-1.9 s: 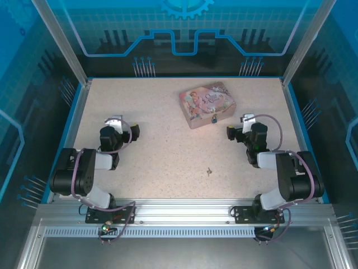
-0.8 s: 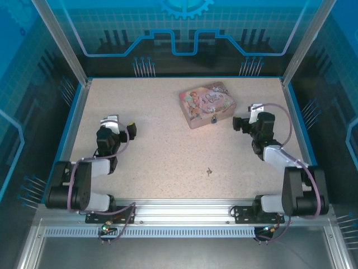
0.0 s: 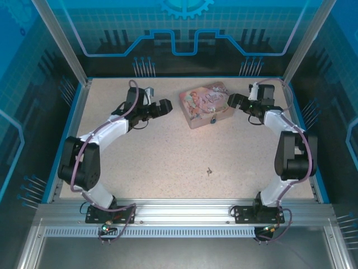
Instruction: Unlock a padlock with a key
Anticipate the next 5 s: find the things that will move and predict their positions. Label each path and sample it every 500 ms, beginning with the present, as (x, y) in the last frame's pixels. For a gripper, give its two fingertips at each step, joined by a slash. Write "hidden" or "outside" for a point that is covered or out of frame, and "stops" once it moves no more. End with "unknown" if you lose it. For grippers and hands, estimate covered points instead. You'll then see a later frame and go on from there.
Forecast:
pink illustrated tin box: (208, 105) (208, 105) (207, 105) (204, 108) (196, 115) (190, 120) (184, 124) stops
small blue padlock: (214, 119) (214, 119) (213, 120) (210, 123) (202, 130) (196, 135) (191, 140) stops
robot's left gripper: (154, 110)/(169, 105) (176, 109)/(189, 105) (182, 114)/(192, 109) (184, 115)/(191, 112) (174, 124)/(182, 121) (164, 133)/(173, 130) (151, 129)/(164, 124) (135, 121)/(149, 115) stops
robot's right gripper: (231, 99)/(246, 105) (226, 94)/(238, 101) (226, 101)/(234, 105) (224, 104)/(232, 107) (214, 112)/(223, 114) (205, 119)/(214, 121) (205, 119)/(219, 121) (215, 145)/(225, 148) (212, 169)/(218, 171) (210, 171)/(215, 173) (210, 171)/(213, 172)

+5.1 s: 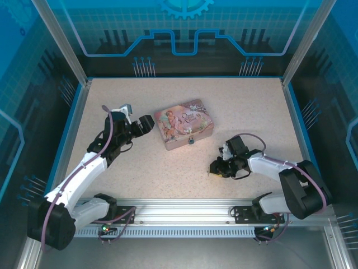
small metal keys: (209, 171) (209, 171) (207, 160) (198, 142) (189, 132) (183, 132) (177, 131) (175, 130) stops
robot's left gripper: (135, 123)/(149, 118) (135, 123)/(149, 118) (136, 123)/(150, 118) (157, 115)/(166, 118) (174, 117)/(177, 120) (178, 120)/(179, 121) (178, 120)/(178, 121) (176, 113)/(176, 113) stops
robot's right gripper: (210, 171)/(213, 172) (211, 171)/(212, 171) (209, 163)/(209, 163) (203, 137)/(203, 137) (185, 129)/(185, 129) (180, 130)/(180, 130) (179, 130)/(179, 128) (178, 129)/(181, 123) (176, 127)/(177, 123) (177, 124)/(177, 123) (178, 123)/(178, 123)

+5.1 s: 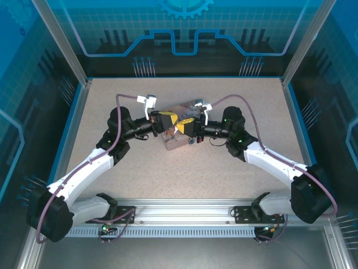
small blue padlock: (191, 140) (191, 140) (191, 140) (189, 140) (186, 139) (182, 137) hidden hidden hidden hidden hidden
small metal keys: (176, 128) (194, 129) (204, 132) (203, 130) (200, 125) (204, 127) (209, 130) (205, 125) (194, 117) (188, 115) (188, 115)
robot's left gripper: (174, 112)/(176, 113) (164, 111)/(172, 115) (173, 146)/(183, 147) (178, 149)/(190, 147) (167, 139)/(179, 135) (166, 139)/(180, 139) (172, 139)/(185, 140) (172, 139)/(185, 140) (171, 139)/(184, 139) (171, 138)/(184, 138) (173, 136)/(185, 136)
robot's right gripper: (178, 124)/(178, 123) (191, 125)/(191, 125) (209, 130)/(209, 130) (203, 128)/(204, 128) (202, 123)/(202, 123) (207, 124)/(207, 124) (211, 127)/(212, 127) (210, 128)/(210, 128) (191, 113)/(191, 113) (189, 115)/(189, 115) (189, 115)/(189, 115)

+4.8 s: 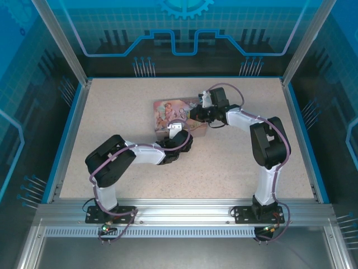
small blue padlock: hidden hidden hidden hidden hidden hidden hidden (187, 131) (184, 132) (185, 132) (182, 143)
small metal keys: (188, 115) (188, 115) (188, 115) (195, 117) (203, 136) (204, 157) (200, 146) (199, 121) (197, 112) (196, 113) (193, 123)
robot's left gripper: (172, 137)/(185, 137) (174, 136)/(184, 136) (177, 136)/(182, 136) (176, 137)/(180, 137) (180, 134)/(183, 133) (187, 138)/(189, 137) (184, 133)/(191, 131) (165, 130)/(182, 127) (147, 117)/(165, 111) (152, 120)/(168, 116) (150, 134)/(165, 130)
robot's right gripper: (189, 116)/(189, 116) (189, 115)/(189, 115) (189, 115)/(189, 115) (191, 118)/(191, 118) (208, 128)/(208, 128) (206, 155)/(206, 155) (203, 151)/(203, 151) (201, 117)/(201, 117) (197, 110)/(197, 110) (197, 111)/(198, 111) (194, 123)/(194, 123)

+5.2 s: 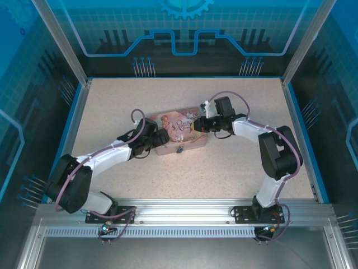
small metal keys: (191, 127) (195, 120) (196, 122) (195, 123) (193, 123) (191, 124) (191, 124) (191, 124) (200, 127) (203, 135) (199, 144)
robot's left gripper: (147, 139)/(163, 134) (151, 139)/(170, 138) (168, 156)/(185, 155) (173, 152)/(188, 151) (175, 149)/(187, 148) (175, 148)/(186, 147) (176, 148)/(184, 147) (178, 147)/(183, 146) (179, 146)/(183, 145) (178, 145)/(182, 143) (182, 143)/(186, 141)
robot's right gripper: (193, 126)/(193, 126) (196, 118)/(196, 118) (197, 119)/(197, 119) (196, 121)/(196, 121) (194, 121)/(194, 121) (193, 123)/(193, 123) (193, 123)/(193, 123) (193, 123)/(193, 123) (200, 124)/(200, 124) (209, 153)/(209, 153) (199, 156)/(199, 156)

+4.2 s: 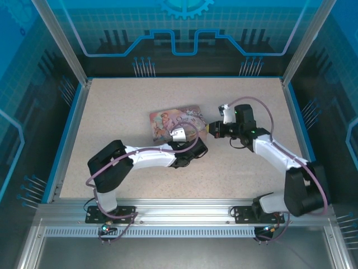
small metal keys: (206, 129) (201, 139) (197, 148) (192, 157) (193, 158) (193, 157) (193, 157) (193, 156) (193, 155) (192, 153) (192, 152)
robot's left gripper: (179, 144)/(183, 143) (181, 144)/(185, 143) (183, 143)/(186, 141) (184, 142)/(187, 140) (183, 142)/(186, 140) (185, 144)/(188, 142) stops
robot's right gripper: (208, 126)/(208, 126) (205, 157)/(205, 157) (196, 155)/(196, 155) (194, 153)/(194, 153) (195, 154)/(195, 154) (195, 153)/(195, 153) (195, 153)/(195, 153) (194, 152)/(195, 152) (194, 151)/(194, 151) (194, 149)/(194, 149) (193, 147)/(193, 147)

